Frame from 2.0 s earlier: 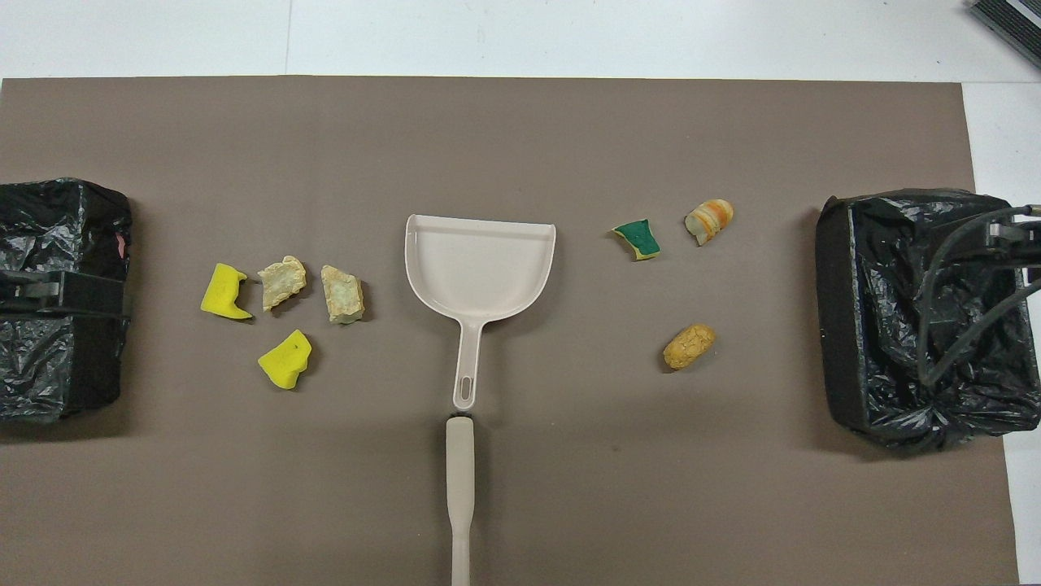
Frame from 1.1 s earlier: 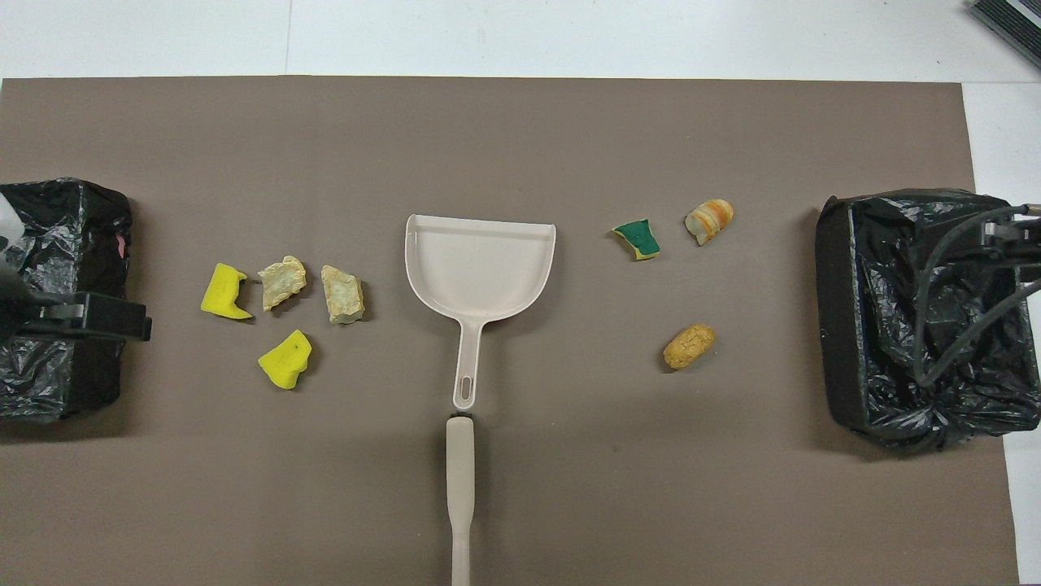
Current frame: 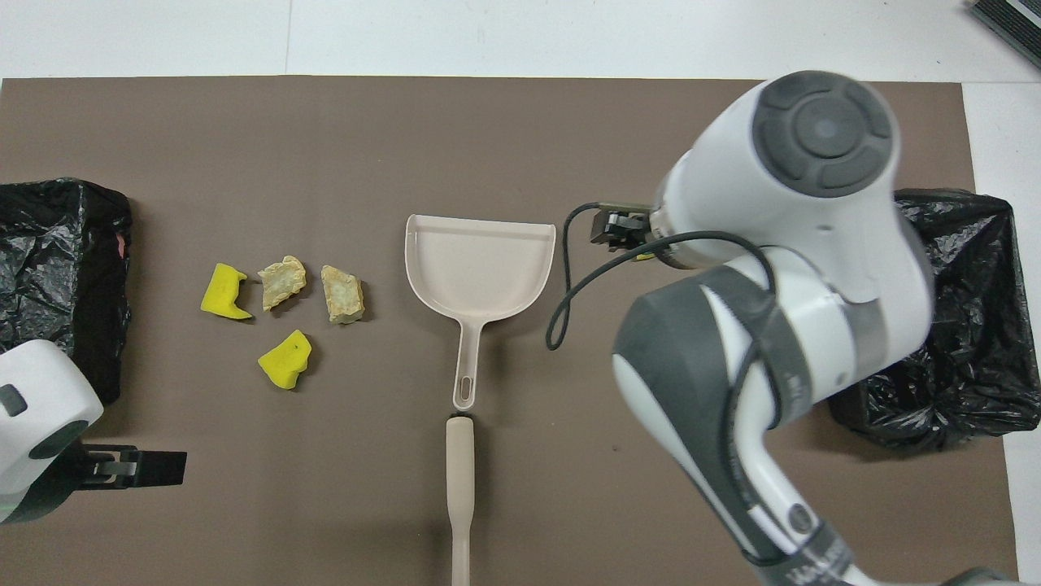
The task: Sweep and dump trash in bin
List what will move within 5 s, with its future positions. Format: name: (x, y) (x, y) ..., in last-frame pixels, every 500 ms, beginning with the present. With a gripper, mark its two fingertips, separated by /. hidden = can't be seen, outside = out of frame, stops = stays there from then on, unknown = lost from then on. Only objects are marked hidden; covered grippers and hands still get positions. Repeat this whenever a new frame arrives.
beige dustpan: (478, 285) (478, 285) (478, 285) (478, 285) (481, 283) (483, 283) (485, 282) (479, 262) (485, 257) (512, 272) (511, 275)
robot's left gripper: (173, 464)/(77, 464) (173, 467)/(77, 466) (176, 467)/(80, 467) (177, 467)/(81, 467) (177, 467)/(81, 467) (180, 468)/(85, 467) (230, 488)/(140, 477) (265, 502)/(179, 488) (379, 525)/(302, 511) (466, 577)/(397, 564) (500, 567)/(437, 558)
robot's right gripper: (695, 256)/(618, 243) (577, 287)/(508, 275) (507, 323)/(445, 315) (500, 345)/(443, 339) (485, 340)/(464, 337) (486, 338)/(462, 336) (486, 337)/(465, 335) (507, 314)/(487, 319) (547, 286)/(533, 301) (572, 266)/(567, 286) (576, 268)/(575, 288)

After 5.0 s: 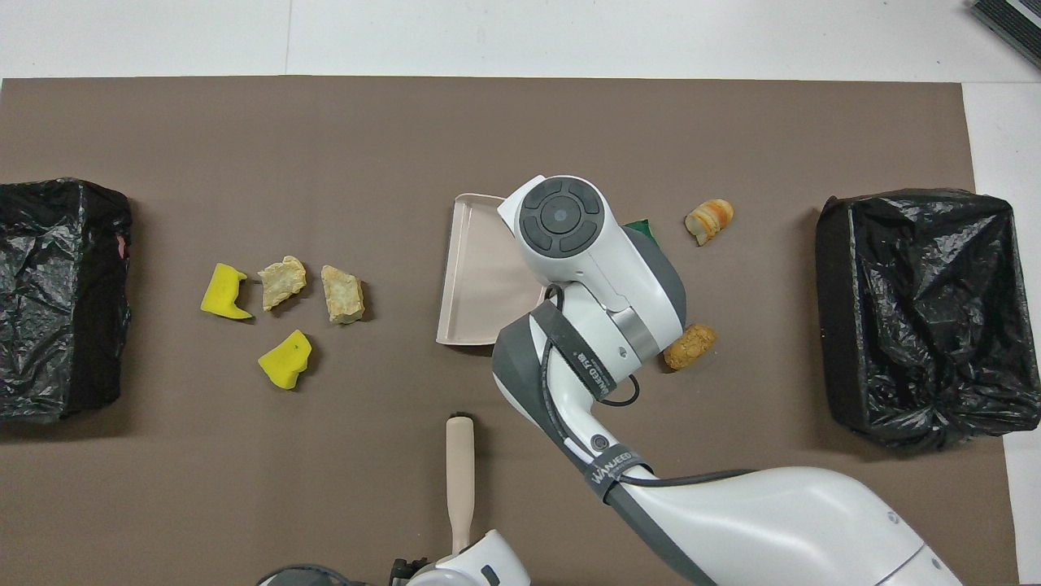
beige dustpan: (511, 275) (520, 288) (519, 291) (516, 293) (514, 293) (514, 293) (514, 293) (505, 291) (493, 291) stops
beige hand brush: (460, 508) (460, 508) (459, 508) (364, 473) (210, 398) (142, 336) (173, 321) (281, 326) (364, 333) (373, 323) (268, 347)
notched yellow sponge piece: (224, 293) (224, 293) (224, 293) (224, 293) (224, 293) (224, 293) (229, 293) (305, 293) (395, 294) (422, 279) (395, 272)
yellow sponge piece: (285, 360) (285, 360) (285, 360) (285, 360) (285, 360) (285, 360) (285, 360) (298, 358) hidden hidden (312, 363)
orange-crusted bread piece: (281, 282) (281, 282) (281, 282) (281, 282) (281, 282) (281, 282) (284, 282) (331, 290) (418, 290) (447, 275) (438, 277)
pale bread chunk: (342, 295) (342, 295) (342, 295) (342, 295) (342, 295) (342, 295) (342, 295) (358, 295) (447, 295) (468, 298) (468, 299)
robot's left gripper: (500, 567)/(437, 558) (483, 570)/(448, 565) (461, 571)/(443, 569) (357, 545)/(335, 542) (191, 454)/(170, 455) (151, 384)/(131, 385) (173, 377)/(154, 379) (284, 380)/(267, 381) (379, 388)/(362, 387) (397, 366)/(381, 370) (293, 399)/(274, 409)
robot's right gripper: (576, 268)/(575, 288) (578, 272)/(579, 292) (575, 271)/(576, 291) (572, 270)/(574, 290) (571, 270)/(573, 290) (572, 270)/(573, 290) (571, 270)/(573, 290) (562, 275)/(562, 295) (549, 276)/(549, 297) stops

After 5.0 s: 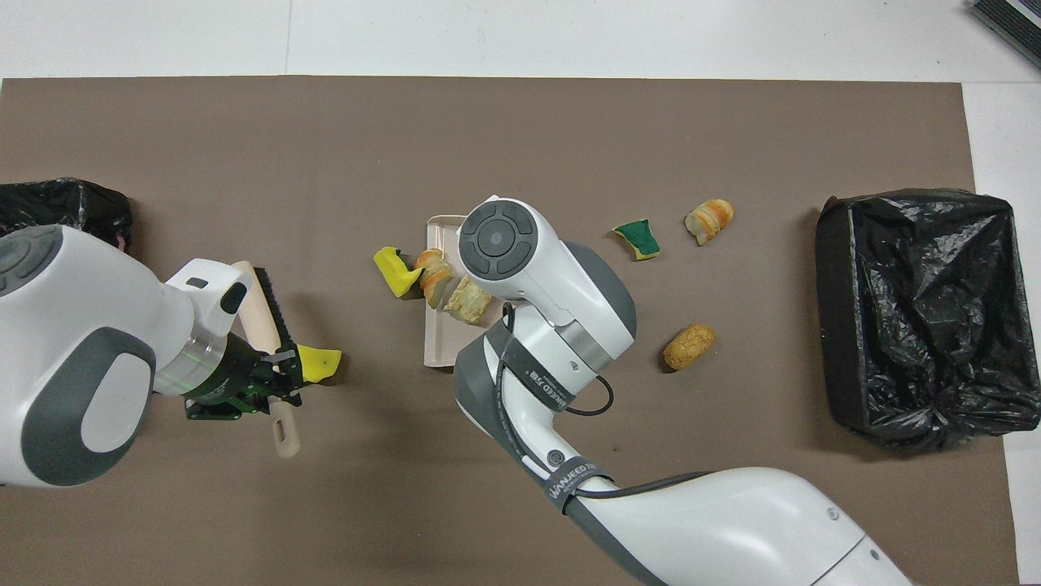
beige dustpan: (491, 291) (491, 291) (491, 291) (491, 291) (491, 290) (491, 286) (493, 275) (502, 264) (535, 239) (626, 225) (779, 231)
beige hand brush: (268, 347) (267, 408) (332, 355) (381, 335) (411, 329) (421, 335) (414, 343) (382, 355) (356, 404) (404, 435) (416, 445)
notched yellow sponge piece: (395, 272) (395, 272) (395, 272) (406, 269) (434, 267) (449, 271) (455, 274) (454, 264) (487, 243) (576, 229) (732, 239)
yellow sponge piece: (312, 363) (312, 363) (369, 338) (419, 327) (451, 323) (464, 321) (473, 317) (482, 308) (519, 288) (612, 283) (769, 292)
orange-crusted bread piece: (438, 277) (438, 277) (438, 277) (438, 275) (458, 274) (470, 273) (476, 269) (483, 257) (517, 235) (609, 222) (759, 227)
pale bread chunk: (468, 300) (465, 296) (465, 296) (467, 296) (485, 291) (496, 287) (504, 280) (516, 267) (555, 242) (648, 230) (800, 236)
robot's left gripper: (293, 399)/(275, 408) (296, 452)/(279, 461) (363, 400)/(347, 407) (409, 384)/(392, 388) (436, 382)/(419, 385) (454, 393)/(437, 395) (426, 396)/(408, 396) (372, 418)/(352, 418) (372, 468)/(351, 471) (442, 503)/(423, 505) (436, 500)/(418, 502)
robot's right gripper: (549, 276)/(549, 296) (549, 276)/(549, 296) (549, 276)/(549, 296) (549, 276)/(548, 296) (549, 275)/(548, 296) (549, 274)/(549, 294) (554, 260)/(553, 280) (561, 254)/(559, 274) (617, 224)/(615, 246) (772, 211)/(772, 236) (968, 232)/(970, 257)

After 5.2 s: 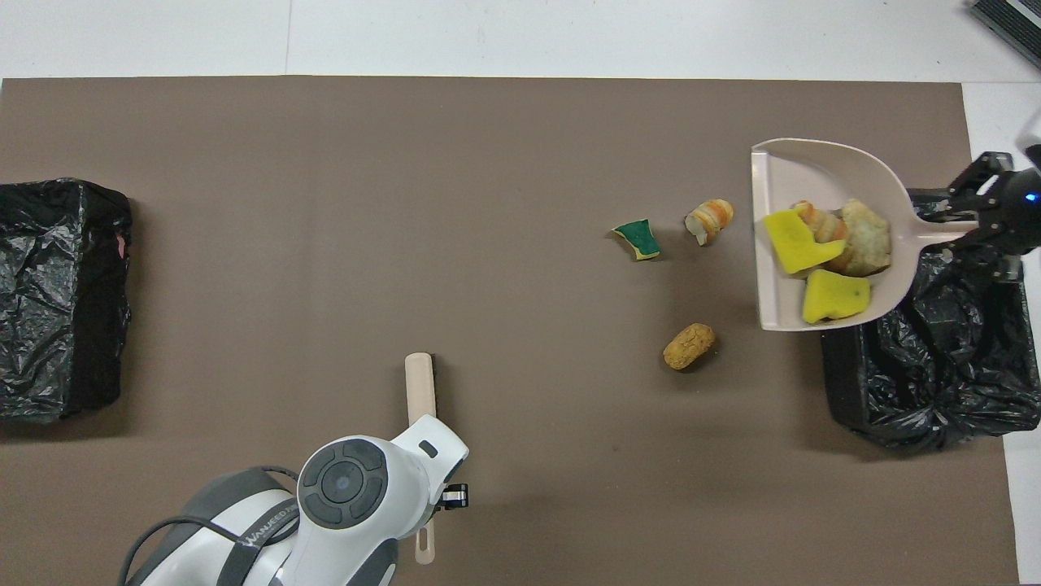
beige dustpan: (844, 233) (990, 303) (1003, 312) (999, 313) (1008, 304) (1003, 274) (911, 221) (772, 154) (622, 137) (511, 173) (460, 209)
notched yellow sponge piece: (799, 243) (954, 313) (947, 319) (907, 327) (881, 331) (880, 330) (880, 330) hidden (880, 330) stops
yellow sponge piece: (836, 296) (1001, 360) (1004, 368) (966, 368) (937, 365) (929, 360) (929, 360) hidden (930, 360) stops
orange-crusted bread piece: (823, 230) (977, 294) (978, 304) (937, 307) (919, 311) (932, 314) hidden hidden (937, 311) stops
pale bread chunk: (864, 238) (1021, 302) (1023, 311) (983, 311) (957, 315) (956, 321) hidden hidden (958, 322) stops
robot's left gripper: (437, 497)/(419, 499) (453, 489)/(404, 495) (452, 457)/(387, 467) (359, 399)/(281, 408) (211, 348)/(122, 352) (137, 294)/(42, 296) stops
robot's right gripper: (1031, 253)/(1033, 278) outside outside outside outside outside (1012, 212)/(1002, 241) (812, 184)/(789, 203) (639, 193)/(615, 199) (521, 227)/(500, 228) (472, 267)/(452, 268)

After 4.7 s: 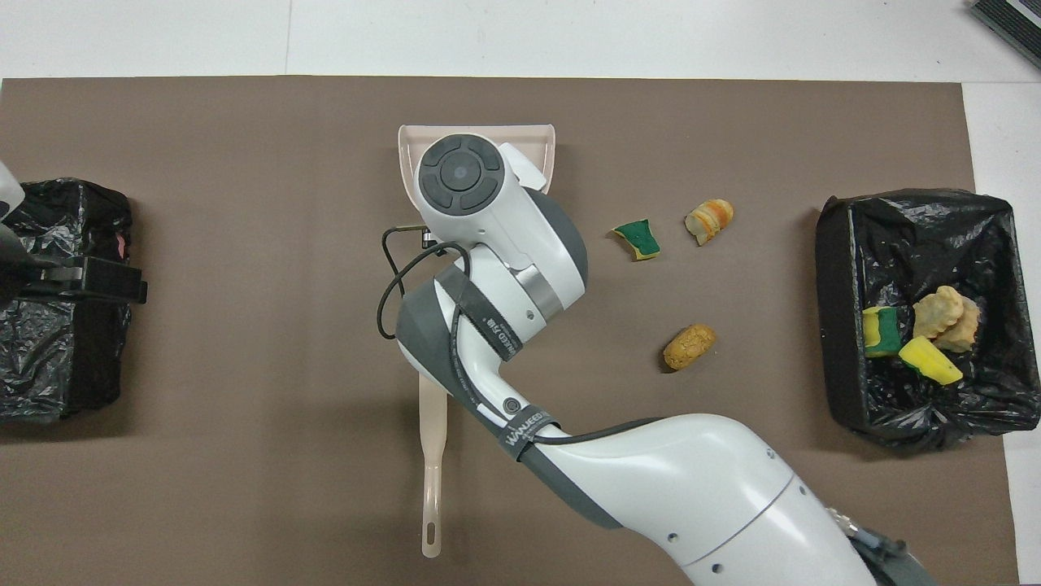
beige dustpan: (477, 194) (448, 219) (444, 220) (443, 224) stops
beige hand brush: (433, 443) (433, 443) (433, 443) (433, 443) (433, 443) (433, 443) (433, 443) (434, 442) (440, 438) (513, 425) (606, 424)
robot's left gripper: (136, 290)/(42, 291) (136, 291)/(42, 291) (136, 292)/(43, 292) (137, 293)/(43, 293) (137, 293)/(43, 294) (127, 280)/(32, 281) (126, 278)/(31, 279) (127, 278)/(32, 279) (127, 278)/(32, 279) (129, 278)/(34, 279) (276, 261)/(190, 266)
robot's right gripper: (491, 248)/(470, 249) (464, 271)/(444, 272) (459, 273)/(438, 273) (451, 270)/(409, 268) (428, 380)/(373, 376) (460, 495)/(408, 496) (472, 507)/(426, 508) (451, 503)/(430, 503) (448, 500)/(431, 500) (533, 494)/(514, 491) (640, 487)/(623, 479)

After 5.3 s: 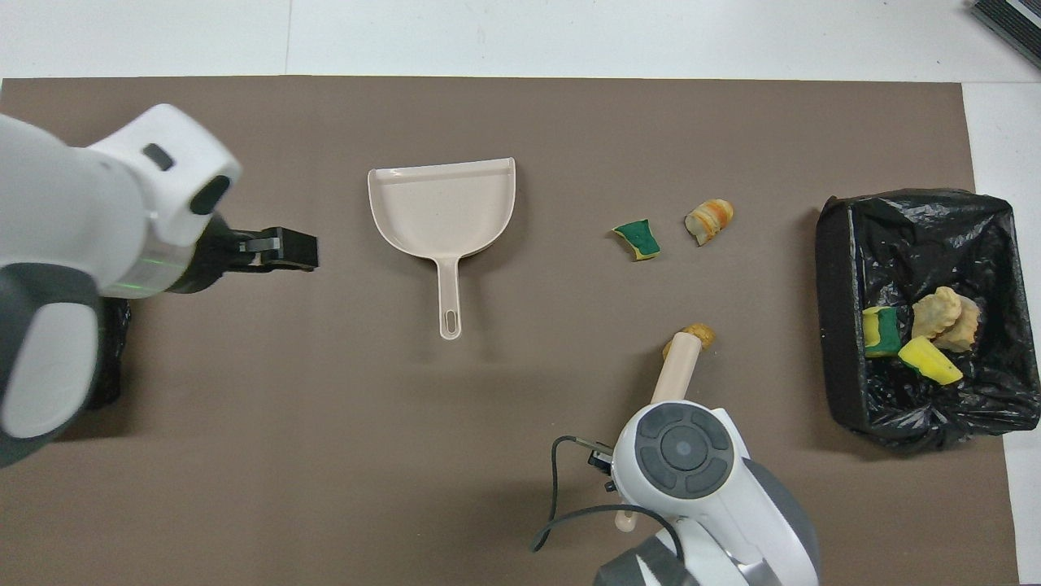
beige dustpan: (444, 230) (444, 230) (444, 230) (445, 229) (446, 226) (422, 228) (366, 266) (419, 294) (435, 304) stops
beige hand brush: (659, 423) (686, 429) (687, 379) (678, 295) (677, 269) (710, 242) (760, 236) (762, 233) (765, 232) (716, 246) (669, 256)
green sponge piece: (638, 239) (638, 239) (638, 239) (638, 239) (638, 239) (638, 239) (638, 239) (638, 239) (638, 239) (634, 241) (613, 251)
striped croissant piece: (709, 220) (709, 220) (709, 220) (709, 220) (709, 220) (710, 219) (711, 218) (712, 218) (705, 222) (680, 232) (644, 247)
golden oval bread roll: (688, 345) (688, 345) (678, 323) (660, 285) (653, 279) (656, 285) stops
robot's left gripper: (411, 259)/(337, 266) (461, 283)/(400, 288) (481, 306)/(421, 308) (455, 305)/(434, 305) (426, 302)/(405, 297) (325, 313)/(306, 298) (244, 309)/(237, 288) (313, 325)/(309, 304) (334, 341)/(329, 320) (344, 343)/(338, 324) (345, 344)/(339, 324)
robot's right gripper: (667, 487)/(650, 479) (680, 489)/(663, 480) (680, 430)/(664, 421) (653, 337)/(637, 329) (717, 295)/(699, 292) (790, 278)/(773, 284) (789, 278)/(773, 285) (804, 271)/(787, 277) (797, 277)/(781, 282) (730, 294)/(714, 298) (639, 323)/(623, 326)

